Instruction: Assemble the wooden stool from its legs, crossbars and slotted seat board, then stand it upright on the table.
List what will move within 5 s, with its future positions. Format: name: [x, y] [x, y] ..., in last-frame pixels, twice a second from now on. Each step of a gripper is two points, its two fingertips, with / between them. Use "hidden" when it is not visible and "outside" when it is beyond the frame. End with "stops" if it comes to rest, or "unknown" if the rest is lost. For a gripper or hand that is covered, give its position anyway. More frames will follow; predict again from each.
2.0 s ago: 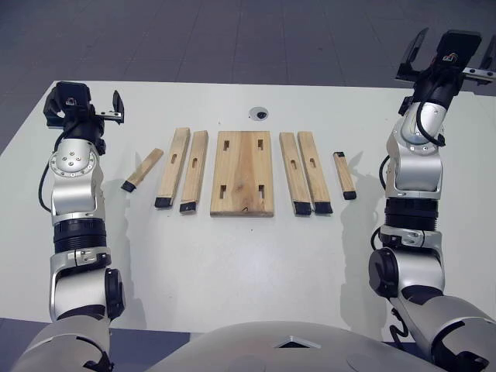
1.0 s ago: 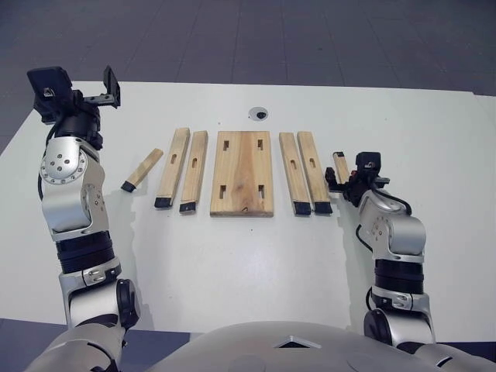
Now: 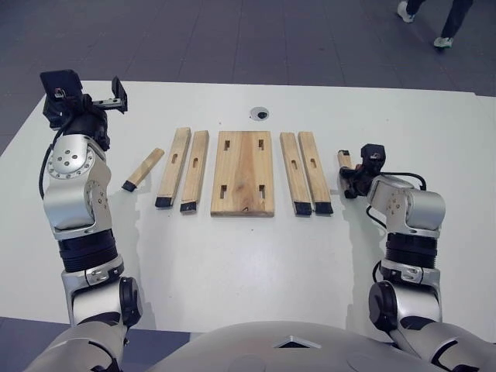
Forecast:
short wooden crossbar with two black ends: [347, 174] [345, 19] [317, 29] [288, 38] [266, 45] [264, 49] [175, 10] [166, 74] [157, 138] stops
left gripper: [51, 89]/[116, 77] [221, 0]/[245, 0] [232, 0]/[252, 0] [244, 0]/[258, 0] [251, 0]/[262, 0] [248, 9]/[258, 9] [132, 0]/[147, 0] [136, 54]/[148, 57] [140, 109]/[149, 115] [143, 105]/[153, 113] [145, 112]/[153, 119]
right gripper: [342, 169]/[357, 166] [330, 11]/[356, 2] [303, 24]/[326, 13] [276, 37]/[297, 24] [253, 47]/[274, 33] [249, 56]/[275, 40] [265, 120]/[293, 91] [299, 89]/[344, 66] [332, 58]/[396, 41] [328, 65]/[390, 49] [319, 76]/[378, 57]

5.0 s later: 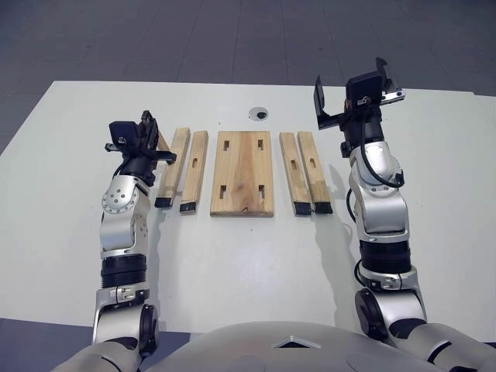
short wooden crossbar with two black ends: [160, 139] [162, 143] [158, 148] [155, 146] [153, 144] [152, 144] stops
slotted wooden stool leg: [173, 167] [172, 169] [168, 172] [165, 173] stops
left gripper: [145, 112]/[153, 119] [149, 117]/[158, 124] [144, 125]/[153, 132] [143, 125]/[154, 130] [142, 154]/[162, 151] [94, 86]/[142, 79] [82, 55]/[143, 49] [95, 69]/[153, 68] [101, 78]/[157, 81] [93, 72]/[152, 71] [68, 36]/[134, 33]
right gripper: [319, 76]/[378, 57] [311, 75]/[370, 54] [312, 73]/[371, 51] [312, 66]/[372, 45] [312, 61]/[372, 40] stops

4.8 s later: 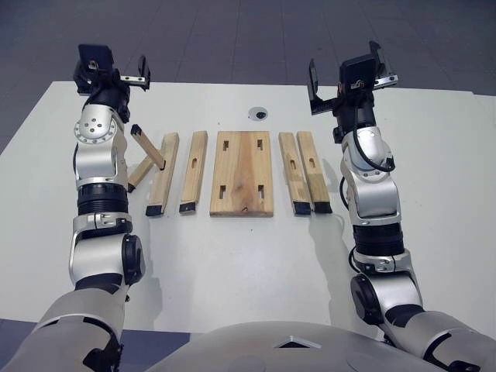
short wooden crossbar with two black ends: [149, 146] [149, 146] [187, 160] [202, 165] [202, 165] [190, 157] [177, 148] [172, 148] [165, 148] stops
slotted wooden stool leg: [164, 174] [164, 174] [170, 172] [173, 171] stops
left gripper: [81, 60]/[143, 55] [48, 0]/[122, 0] [83, 69]/[142, 71] [113, 110]/[159, 129] [135, 122]/[175, 147] [125, 131]/[165, 153] [107, 138]/[151, 156] [95, 128]/[142, 144] [104, 109]/[153, 126] [106, 110]/[154, 124] [71, 96]/[127, 106]
right gripper: [312, 59]/[371, 41] [310, 60]/[370, 43] [311, 64]/[369, 45] [313, 66]/[371, 48] [308, 70]/[366, 52] [307, 72]/[364, 54] [306, 72]/[363, 54] [306, 73]/[363, 55] [305, 74]/[362, 57] stops

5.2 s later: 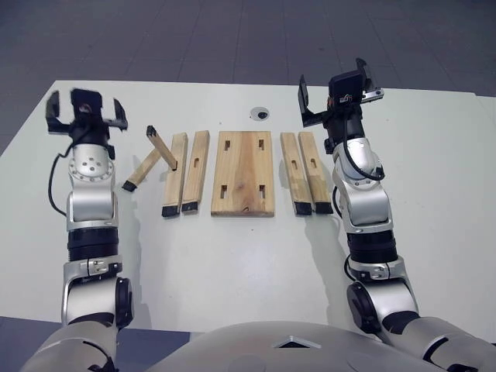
short wooden crossbar with two black ends: [161, 148] [161, 148] [161, 148] [162, 148] [162, 147] [162, 146] [161, 145] [156, 144] [150, 143] [139, 119] [145, 58]
slotted wooden stool leg: [175, 174] [175, 174] [174, 174] [175, 174] [175, 174] [175, 172] [174, 170] [170, 168] [166, 166] [157, 143] [163, 86]
left gripper: [57, 91]/[115, 98] [84, 62]/[141, 51] [96, 65]/[150, 51] [90, 62]/[146, 47] [81, 57]/[139, 39] [81, 74]/[140, 59] [83, 96]/[142, 86] [108, 129]/[155, 123] [134, 162]/[169, 159] [143, 163]/[169, 163] [145, 114]/[170, 117]
right gripper: [302, 75]/[358, 58] [292, 78]/[347, 59] [288, 80]/[342, 61] [289, 82]/[343, 64] [291, 85]/[344, 67] [293, 91]/[345, 73] [295, 98]/[346, 81] [295, 100]/[346, 84] [296, 102]/[347, 88] [304, 83]/[343, 74] [312, 33]/[328, 35]

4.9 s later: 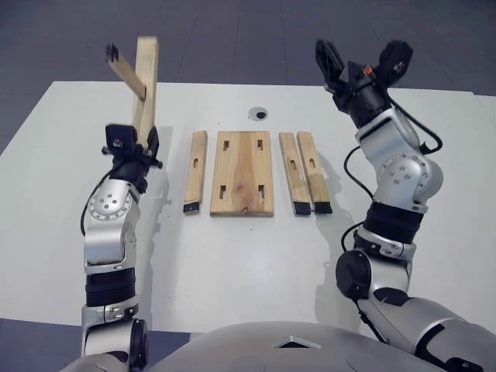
short wooden crossbar with two black ends: [126, 72] [223, 0] [233, 7] [243, 11] [258, 18] [283, 53] [276, 58] [272, 80] [278, 107] [278, 125] [266, 135]
slotted wooden stool leg: [144, 99] [240, 33] [246, 38] [261, 39] [288, 39] [316, 67] [313, 70] [310, 87] [313, 115] [312, 131] [303, 128]
slotted wooden seat board: [243, 173] [243, 173] [243, 173] [243, 173] [243, 173] [243, 173] [243, 165] [243, 162] stops
left gripper: [130, 127]/[154, 127] [206, 62]/[233, 79] [211, 66]/[237, 84] [217, 74]/[242, 95] [225, 99]/[248, 128] [244, 171]/[247, 211] [248, 170]/[248, 212] [251, 121]/[270, 169] [143, 70]/[183, 78] [68, 43]/[119, 21] [77, 48]/[128, 26]
right gripper: [319, 41]/[333, 43] [281, 0]/[306, 0] [282, 0]/[304, 0] [295, 0]/[314, 0] [323, 4]/[341, 5] [341, 23]/[358, 28] [333, 22]/[350, 29] [326, 43]/[343, 50] [330, 78]/[346, 86] [327, 96]/[344, 105] [310, 95]/[332, 102]

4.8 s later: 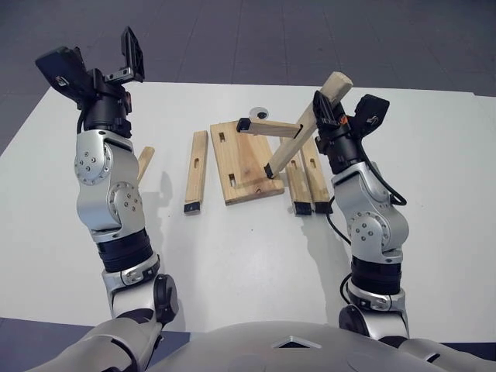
short wooden crossbar with two black ends: [270, 128] [260, 146] [270, 133] [274, 135] [274, 143] [274, 148] [274, 151] [274, 153] [275, 153] [273, 153] [271, 153]
slotted wooden seat board: [246, 161] [246, 162] [253, 161] [257, 161] [260, 162] [260, 162] [258, 163] stops
slotted wooden stool leg: [295, 173] [295, 173] [298, 173] [301, 173] [304, 172] stops
slotted wooden stool leg: [314, 172] [314, 172] [316, 173] [319, 173] [322, 172] stops
left gripper: [77, 48]/[128, 27] [78, 48]/[129, 23] [91, 52]/[142, 26] [101, 55]/[151, 30] [108, 58]/[158, 33] [115, 62]/[164, 38] [119, 68]/[166, 45] [121, 71]/[167, 48] [109, 70]/[154, 48] [108, 77]/[154, 57] [66, 69]/[114, 47]
right gripper: [317, 91]/[338, 101] [299, 100]/[323, 105] [313, 92]/[336, 97] [315, 95]/[338, 100] [312, 102]/[336, 105] [309, 111]/[334, 111] [304, 125]/[331, 119] [321, 79]/[357, 71] [322, 10]/[364, 10] [307, 16]/[348, 22] [325, 105]/[365, 107]

